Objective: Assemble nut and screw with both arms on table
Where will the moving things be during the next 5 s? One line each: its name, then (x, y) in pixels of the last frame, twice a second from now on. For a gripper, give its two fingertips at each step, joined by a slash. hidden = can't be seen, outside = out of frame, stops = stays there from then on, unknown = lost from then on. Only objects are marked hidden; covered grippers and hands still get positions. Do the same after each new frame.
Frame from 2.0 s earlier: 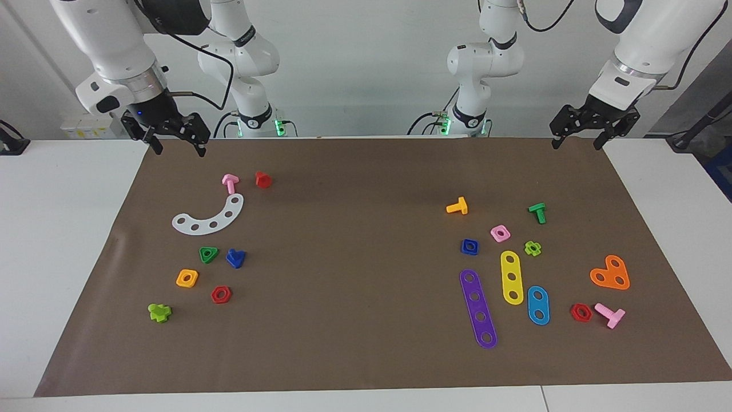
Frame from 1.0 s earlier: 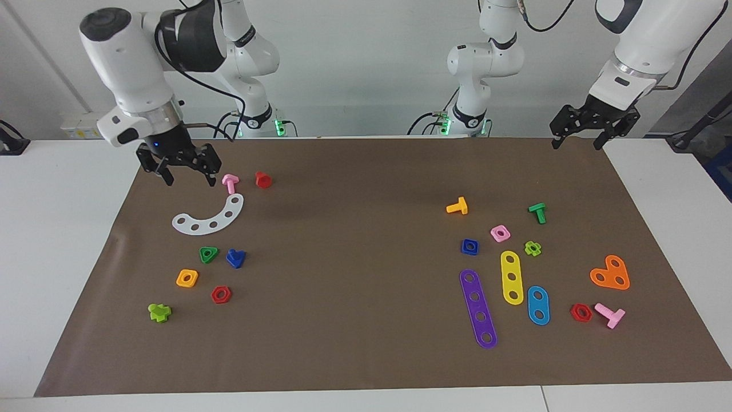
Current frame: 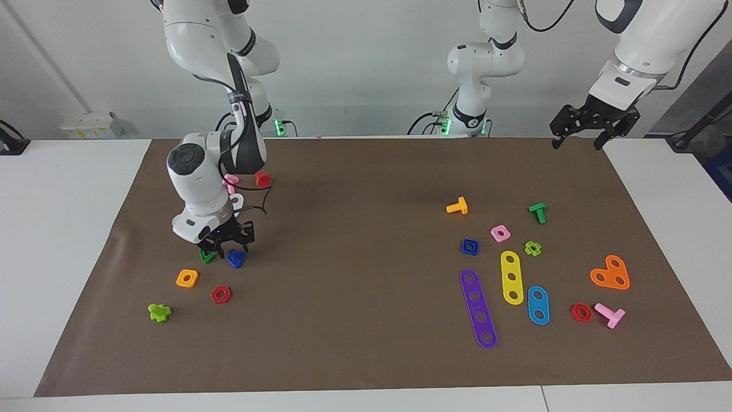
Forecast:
blue screw: (236, 259) (236, 259) (236, 259) (235, 259) (237, 257) (259, 247) (356, 238) (383, 240) stops
robot's left gripper: (558, 145)/(597, 145) (558, 145)/(597, 145) (558, 145)/(597, 145) (558, 145)/(597, 145) (558, 145)/(597, 145) (558, 145)/(597, 145) (558, 145)/(597, 145) (558, 145)/(597, 145) (557, 145)/(597, 145) (538, 155)/(578, 157) (497, 193)/(534, 198)
robot's right gripper: (222, 256)/(246, 250) (227, 258)/(241, 255) (228, 259)/(240, 256) (230, 259)/(237, 257) (225, 258)/(232, 257) (296, 237)/(304, 237) (365, 236)/(372, 236) (382, 240)/(388, 241) (380, 243)/(390, 243) (328, 233)/(363, 239) (216, 220)/(255, 225)

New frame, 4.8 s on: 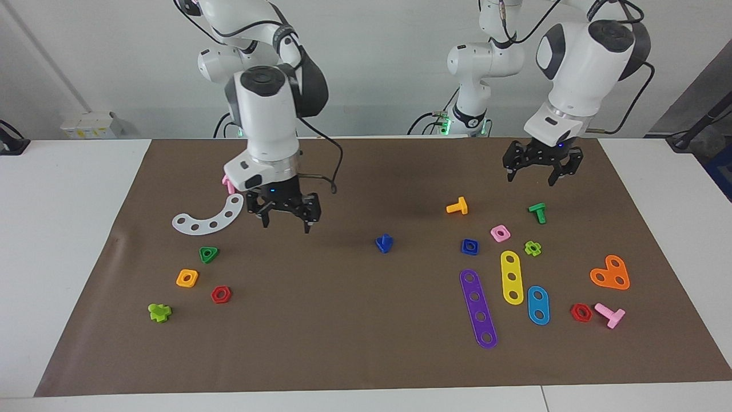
blue square nut: (469, 246) (469, 246) (469, 246) (469, 246) (469, 246) (453, 245) (424, 240) (403, 236) (395, 237) (390, 235) (387, 234)
robot's left gripper: (516, 175)/(555, 178) (481, 217)/(516, 222) (469, 238)/(500, 244) (458, 245)/(486, 252) (464, 249)/(479, 252) (447, 248)/(463, 251) (405, 241)/(421, 242) (394, 240)/(410, 243) (387, 243)/(403, 245) (384, 239)/(400, 242) (379, 237)/(394, 240)
robot's right gripper: (269, 225)/(307, 231) (163, 194)/(202, 200) (146, 160)/(186, 164) (156, 162)/(197, 166) (147, 147)/(190, 151) (153, 150)/(196, 152) stops

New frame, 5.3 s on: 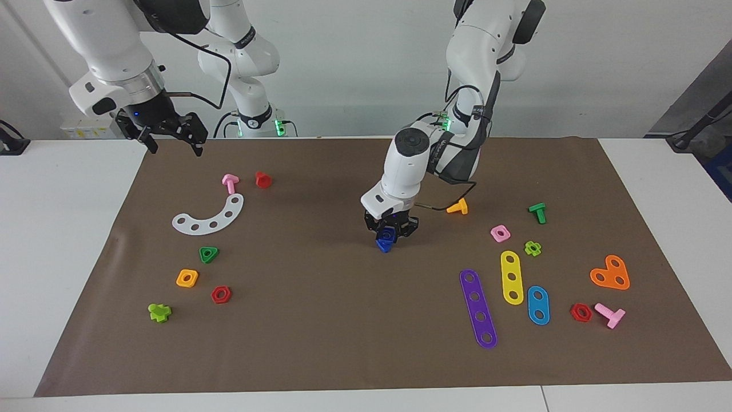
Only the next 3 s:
robot's left gripper: (379, 237)/(394, 240) (373, 236)/(399, 241) (387, 218)/(420, 222) (440, 210)/(476, 211) (507, 179)/(546, 180) (537, 160)/(577, 161) (555, 144)/(595, 145)

